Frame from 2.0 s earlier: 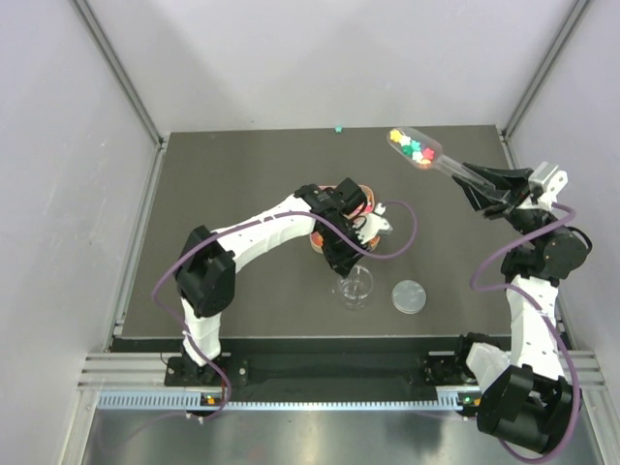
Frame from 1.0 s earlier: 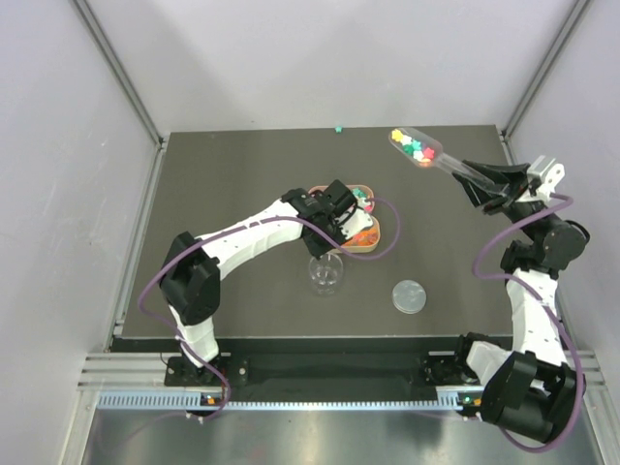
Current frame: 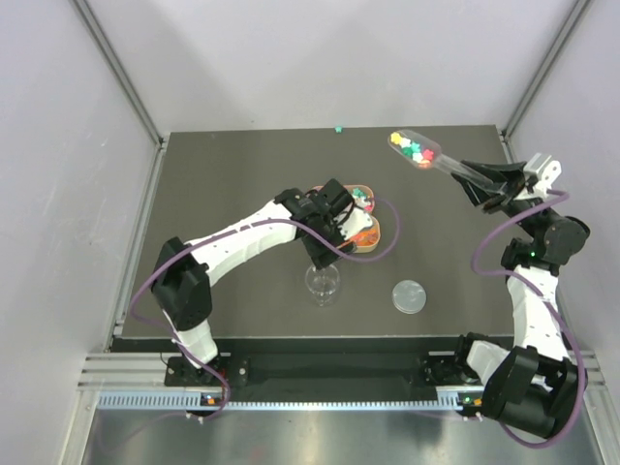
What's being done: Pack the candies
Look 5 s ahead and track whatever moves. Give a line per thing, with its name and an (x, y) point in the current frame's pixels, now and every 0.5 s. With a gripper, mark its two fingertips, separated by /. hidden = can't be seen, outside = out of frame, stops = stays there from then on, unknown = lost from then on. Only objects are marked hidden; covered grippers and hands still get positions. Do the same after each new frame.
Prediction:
clear plastic scoop: (434, 161) (411, 200) (390, 242) (378, 276) (372, 277) (365, 256) (358, 222) (348, 185) (340, 177) (332, 169) (328, 169)
yellow star candy: (395, 139) (374, 187) (348, 232) (333, 264) (342, 275) stops
white star candy: (418, 157) (398, 200) (376, 246) (369, 273) (384, 263) stops
turquoise star candy: (416, 147) (394, 192) (368, 241) (344, 290) (337, 318) stops
green star candy: (407, 151) (388, 197) (363, 247) (363, 296) (403, 319) (409, 323) stops
robot's left gripper: (316, 244)/(326, 265) (283, 162)/(300, 178) (234, 167)/(254, 176) (234, 176)/(254, 185) (233, 185)/(253, 194) (235, 188)/(254, 196) (242, 187)/(262, 197) (303, 162)/(306, 160) (302, 169)/(302, 163) (301, 170)/(301, 167) (300, 171)/(300, 171)
robot's right gripper: (456, 168)/(463, 161) (438, 201)/(442, 194) (411, 242)/(413, 233) (402, 282)/(403, 273) (397, 272)/(397, 263) (381, 266)/(380, 257) (381, 230)/(381, 222) (363, 179)/(366, 172) (355, 158)/(357, 150) (350, 162)/(352, 155) (344, 164)/(346, 157)

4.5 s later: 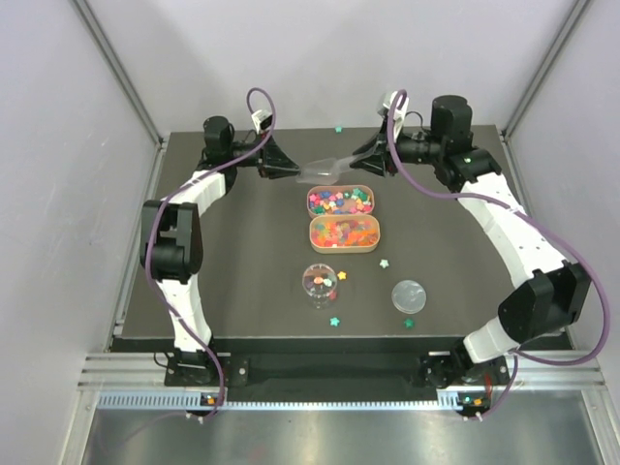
clear plastic scoop: (331, 169) (328, 169) (327, 171) (330, 176) (322, 173) (316, 175) (304, 181) (284, 201) (270, 220) (266, 221) (263, 225)
robot's left gripper: (301, 170)/(301, 168) (300, 170)/(300, 170) (295, 158)/(295, 158) (300, 156)/(300, 156) (291, 153)/(291, 153) (291, 153)/(291, 153) (278, 154)/(278, 154) (273, 153)/(273, 153) (264, 166)/(263, 161) (296, 77)/(298, 81) (225, 176)/(236, 175)
robot's right gripper: (349, 163)/(351, 156) (344, 164)/(346, 157) (347, 179)/(350, 163) (334, 191)/(337, 166) (340, 193)/(343, 175) (340, 193)/(344, 175) (337, 195)/(342, 178) (332, 188)/(338, 171) (333, 188)/(340, 170) (332, 171)/(339, 152) (335, 179)/(343, 160)

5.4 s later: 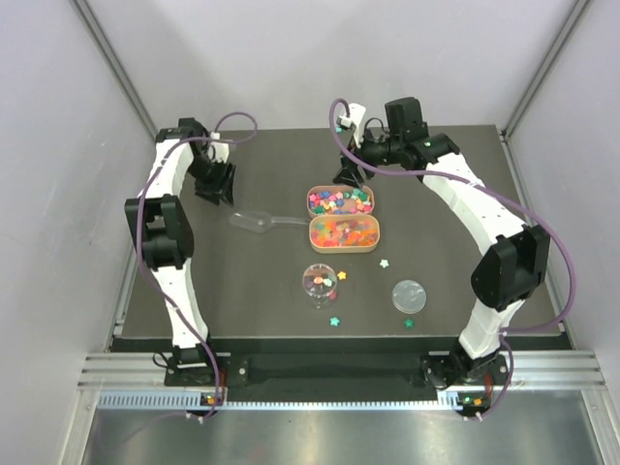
clear plastic scoop: (263, 222) (263, 224) (256, 212) (249, 200) (270, 189) (293, 191) (298, 190) (299, 190) (299, 190) (306, 188) (347, 175)
robot's left gripper: (219, 204)/(232, 205) (227, 219)/(239, 219) (246, 215)/(246, 215) (208, 201)/(208, 201) (243, 196)/(243, 196) (269, 193)/(269, 193) (269, 190)/(269, 190) (272, 189)/(272, 189) (272, 189)/(272, 189) (275, 189)/(277, 191) (261, 162)/(270, 168)
robot's right gripper: (333, 180)/(341, 162) (333, 184)/(340, 166) (334, 186)/(340, 168) (327, 178)/(333, 161) (320, 177)/(321, 154) (325, 198)/(323, 175) (328, 206)/(325, 184) (323, 201)/(321, 184) (321, 200)/(320, 189) (320, 196)/(320, 189) (364, 166)/(366, 159)

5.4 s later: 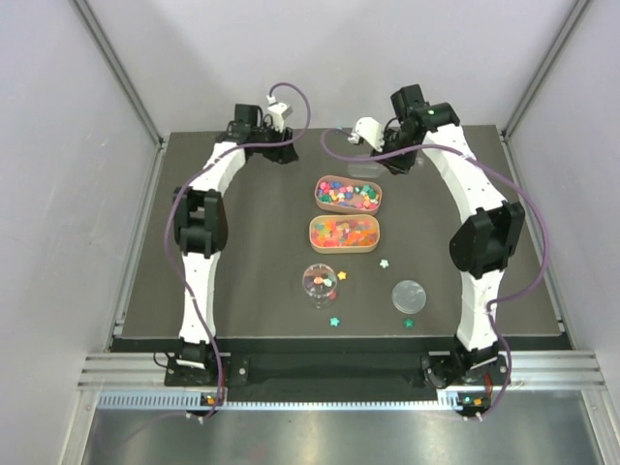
clear plastic scoop: (379, 166) (385, 174) (381, 181) (380, 185) (377, 190) (369, 196) (357, 198) (354, 200) (354, 204) (355, 205) (362, 208)
oval tray of multicolored star candies: (349, 195) (349, 195) (349, 196) (350, 199) (351, 200) (350, 200) (345, 203) (344, 205) (343, 206) (343, 207) (348, 211)
oval tray of orange gummy candies: (345, 233) (345, 233) (345, 233) (345, 233) (345, 233) (345, 234) (344, 236) (345, 238) (345, 240) (345, 241) (347, 246)
blue star candy: (334, 186) (334, 186) (334, 187) (334, 193) (334, 194) (333, 195) (324, 204) (320, 208) (317, 209) (309, 204) (296, 216)
robot's left gripper: (288, 153)/(297, 157) (317, 152)/(327, 157) (330, 163)/(338, 167) (330, 176)/(337, 181) (297, 171)/(306, 175) (304, 206)/(310, 210) (301, 215)/(307, 218) (305, 205)/(310, 207) (304, 207)/(309, 210) (299, 208)/(305, 211) (285, 192)/(291, 195)
robot's right gripper: (394, 171)/(396, 164) (400, 180)/(402, 173) (394, 183)/(396, 176) (395, 187)/(396, 179) (400, 191)/(400, 184) (390, 197)/(390, 190) (379, 199)/(378, 192) (369, 204)/(368, 198) (368, 210)/(367, 204) (369, 213)/(368, 207) (377, 216)/(375, 210)

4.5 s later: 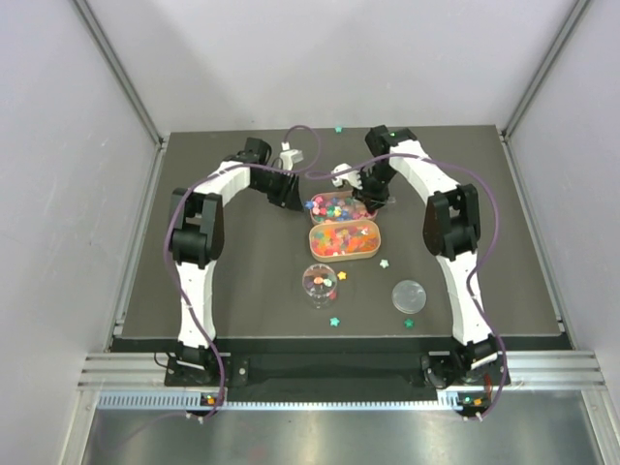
clear plastic scoop: (355, 205) (362, 208) (357, 204) (360, 214) (359, 241) (358, 254) (355, 256) (350, 256) (346, 258) (342, 261) (340, 262)
blue star candy: (309, 204) (296, 216) stops
robot's left gripper: (298, 208)/(304, 211) (285, 192)/(291, 194) (272, 193)/(278, 195) (244, 196)/(251, 199) (244, 206)/(250, 209) (243, 213)/(250, 216) (243, 221)/(250, 224) (246, 224)/(252, 227) stops
robot's right gripper: (369, 213)/(368, 208) (377, 216)/(376, 210) (373, 208)/(372, 202) (380, 224)/(379, 217) (388, 244)/(385, 236) (384, 253)/(381, 246) (385, 253)/(382, 245) (380, 247)/(377, 239) (381, 246)/(378, 238) (377, 248)/(373, 241) (377, 247)/(372, 240)

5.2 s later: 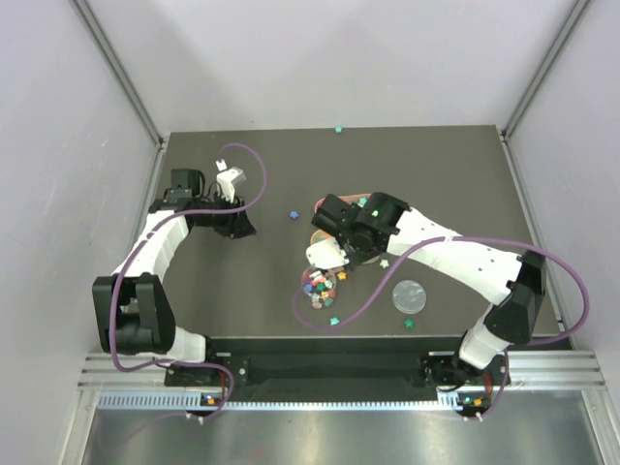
clear plastic scoop: (340, 263) (362, 242) (365, 242) (358, 243) (351, 242) (351, 240) (352, 238) (354, 242) (355, 240) (356, 236) (358, 233)
robot's left gripper: (250, 227)/(256, 231) (272, 234)/(277, 238) (279, 240)/(284, 243) (284, 245)/(287, 248) (293, 255)/(296, 257) (296, 259)/(299, 260) (296, 256)/(299, 258) (287, 244)/(290, 245) (274, 231)/(277, 232) (266, 226)/(269, 228) (264, 227)/(267, 229)
robot's right gripper: (378, 242)/(374, 234) (412, 228)/(410, 221) (411, 214)/(408, 207) (403, 219)/(400, 213) (392, 224)/(388, 217) (383, 235)/(381, 229) (377, 241)/(375, 235) (376, 251)/(375, 245) (376, 248)/(375, 242) (379, 244)/(379, 237) (384, 237)/(384, 230)

